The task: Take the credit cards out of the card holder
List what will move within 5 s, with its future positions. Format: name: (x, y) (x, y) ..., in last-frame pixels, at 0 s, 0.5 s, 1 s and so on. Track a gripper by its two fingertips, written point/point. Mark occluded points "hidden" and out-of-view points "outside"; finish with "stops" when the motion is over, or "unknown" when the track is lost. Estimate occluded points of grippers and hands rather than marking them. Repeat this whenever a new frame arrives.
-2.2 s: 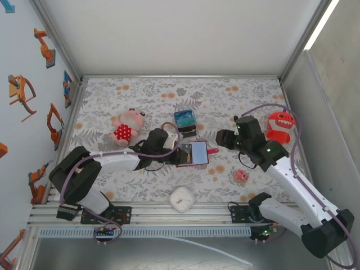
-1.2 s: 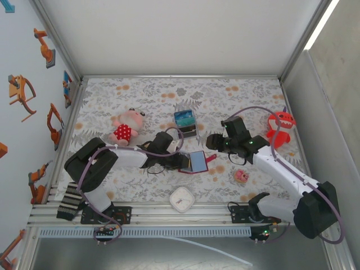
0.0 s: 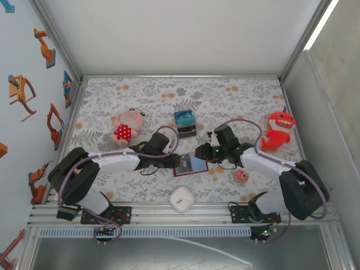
black VIP card: (184, 163) (185, 163) (185, 163) (186, 163) (186, 163) (186, 163) (188, 162) (191, 162) stops
robot's left gripper: (174, 161)/(180, 161) (175, 162)/(181, 162) (176, 161)/(181, 161) (176, 161)/(180, 161) (176, 161)/(180, 161) (176, 161)/(180, 161) (177, 160)/(179, 161) (176, 159)/(179, 160) (178, 155)/(183, 156) (186, 161)/(189, 162) (188, 162)/(190, 163)
robot's right gripper: (194, 154)/(199, 156) (193, 156)/(196, 158) (191, 159)/(194, 161) (190, 160)/(192, 161) (189, 160)/(191, 161) (189, 161)/(189, 161) (193, 159)/(193, 159) (196, 160)/(196, 160) (196, 159)/(196, 159) (196, 159)/(196, 159) (193, 160)/(195, 161)

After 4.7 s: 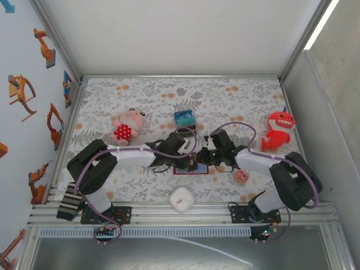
black VIP card: (192, 162) (192, 162) (198, 158) (193, 151) (189, 143) (188, 148) (183, 144) (177, 134) (179, 130) (181, 131) (182, 133)
robot's left gripper: (187, 162)/(189, 162) (188, 162)/(190, 163) (186, 161)/(190, 162) (174, 141)/(183, 146) (176, 133)/(183, 144) (186, 142)/(186, 144) (183, 143)/(183, 143) (171, 132)/(171, 132) (172, 128)/(172, 128) (173, 128)/(173, 128) (170, 126)/(177, 136)
robot's right gripper: (195, 159)/(196, 159) (192, 160)/(194, 161) (199, 157)/(199, 157) (200, 149)/(200, 149) (191, 143)/(191, 143) (189, 147)/(189, 147) (190, 144)/(195, 138) (194, 138)/(201, 134) (183, 134)/(188, 129) (185, 135)/(185, 135) (186, 139)/(186, 139)

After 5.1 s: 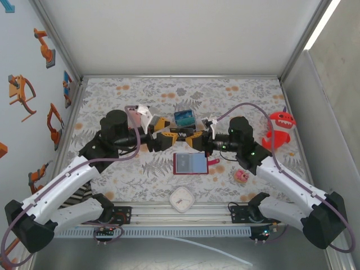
black VIP card: (182, 134) (183, 134) (185, 130) (186, 124) (188, 120) (188, 123) (188, 126) (187, 128) (187, 129) stops
robot's left gripper: (170, 123)/(177, 134) (180, 129)/(183, 136) (180, 128)/(180, 128) (184, 123)/(184, 123) (189, 122)/(190, 122) (190, 124)/(190, 124) (188, 125)/(188, 125) (187, 125)/(188, 128) (180, 117)/(187, 128) (159, 121)/(174, 131) (134, 127)/(152, 130)
robot's right gripper: (186, 139)/(186, 139) (186, 141)/(186, 141) (188, 139)/(195, 133) (201, 133)/(214, 130) (203, 132)/(217, 129) (203, 131)/(217, 129) (204, 131)/(218, 129) (204, 131)/(218, 129) (204, 135)/(214, 134) (190, 144)/(200, 143) (178, 153)/(187, 150)

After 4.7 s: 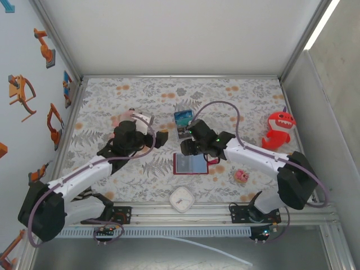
robot's left gripper: (150, 122)/(167, 130) (126, 129)/(145, 129) (117, 135)/(136, 132) (118, 137)/(137, 133) (119, 137)/(138, 133) (119, 135)/(138, 132) (120, 135)/(138, 131) (120, 134)/(139, 130) (122, 133)/(141, 131) (135, 136)/(155, 138) (157, 143)/(175, 151)
robot's right gripper: (184, 147)/(194, 145) (176, 157)/(184, 154) (176, 164)/(183, 161) (176, 167)/(184, 164) (177, 167)/(184, 164) (181, 164)/(183, 163) (186, 162)/(190, 161) (189, 159)/(195, 156) (204, 157)/(210, 155) (208, 154)/(213, 154) (196, 155)/(198, 155)

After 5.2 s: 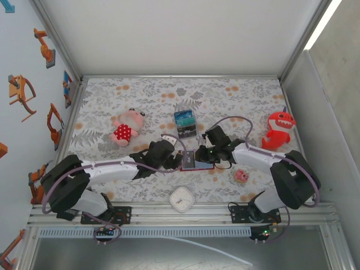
black VIP card: (188, 160) (188, 160) (188, 160) (188, 160) (188, 159) (189, 159) (193, 159) stops
robot's left gripper: (162, 145)/(180, 153) (167, 150)/(183, 159) (166, 151)/(183, 160) (167, 150)/(183, 161) (167, 151)/(183, 161) (166, 151)/(182, 161) (165, 151)/(181, 161) (165, 149)/(181, 160) (169, 144)/(185, 155) stops

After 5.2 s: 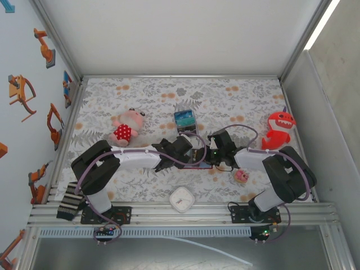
black VIP card: (196, 157) (200, 156) (197, 152) (193, 147) (185, 146) (183, 149) (184, 151) (181, 147) (178, 139) (177, 135) (176, 133)
robot's left gripper: (169, 145)/(185, 156) (169, 145)/(185, 155) (165, 145)/(181, 155) (159, 133)/(177, 140) (163, 131)/(175, 137) (177, 137)/(180, 141) (179, 144)/(179, 144) (178, 142)/(178, 142) (168, 135)/(168, 135) (168, 131)/(168, 131) (165, 130)/(169, 132)
robot's right gripper: (195, 156)/(198, 158) (199, 155)/(199, 155) (205, 154)/(205, 154) (198, 147)/(198, 147) (186, 145)/(186, 145) (183, 147)/(183, 147) (185, 149)/(185, 149) (184, 147)/(188, 144) (186, 141)/(191, 138) (181, 136)/(182, 134) (180, 135)/(180, 135)

